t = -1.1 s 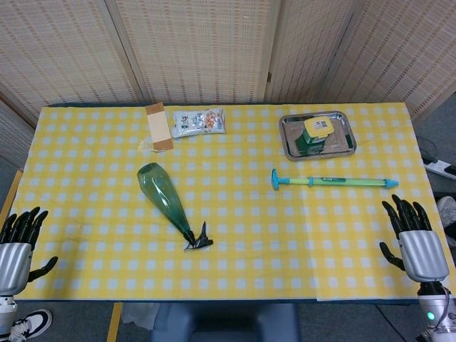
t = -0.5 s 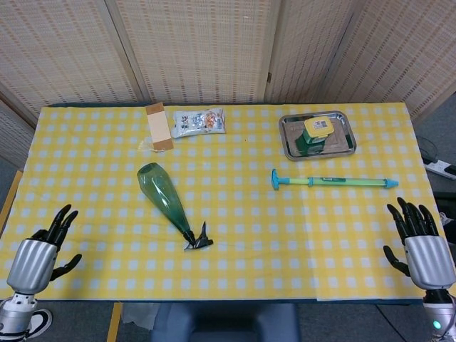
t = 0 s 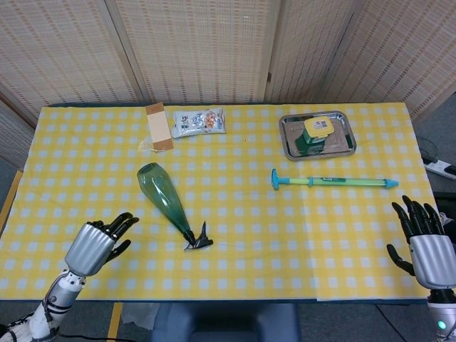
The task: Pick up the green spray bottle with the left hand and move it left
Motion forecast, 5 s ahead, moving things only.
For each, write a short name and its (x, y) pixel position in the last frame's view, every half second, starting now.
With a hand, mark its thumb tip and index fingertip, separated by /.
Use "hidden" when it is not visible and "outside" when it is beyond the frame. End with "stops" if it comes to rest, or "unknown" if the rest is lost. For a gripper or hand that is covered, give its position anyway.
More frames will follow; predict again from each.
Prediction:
green spray bottle: (167, 202) (167, 202) (167, 202) (167, 202) (167, 201) (167, 199) (166, 196) (160, 195) (153, 195) (136, 193) (118, 192)
left robot hand: (129, 242)/(138, 219) (163, 241)/(179, 223) (185, 238)/(201, 228) (191, 237)/(207, 226) (191, 234)/(206, 225) (190, 231)/(203, 222) (188, 228)/(200, 217) (184, 223)/(193, 210) (179, 217)/(184, 201) (153, 203)/(150, 186) (121, 189)/(108, 172)
right robot hand: (389, 245)/(393, 203) (405, 240)/(416, 198) (423, 238)/(439, 197) (432, 238)/(448, 197) (436, 238)/(453, 198) (440, 238)/(455, 199) (442, 238)/(455, 200) (442, 239)/(455, 200) (441, 241)/(455, 201) (433, 241)/(448, 200) (425, 241)/(440, 200)

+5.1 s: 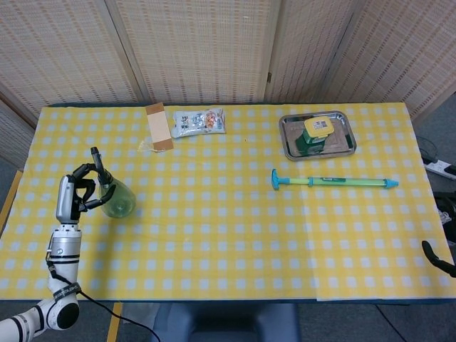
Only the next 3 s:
left robot hand: (114, 187)/(100, 170) (110, 187)/(95, 172) (110, 187)/(96, 173) (112, 190)/(105, 175) (113, 195)/(106, 174) (102, 201)/(91, 177) (91, 204)/(77, 180)
right robot hand: (424, 242)/(438, 199) (423, 242)/(437, 200) (420, 244)/(436, 201) (418, 246)/(434, 202) (418, 246)/(434, 202) (416, 247)/(430, 203) (412, 248)/(425, 204)

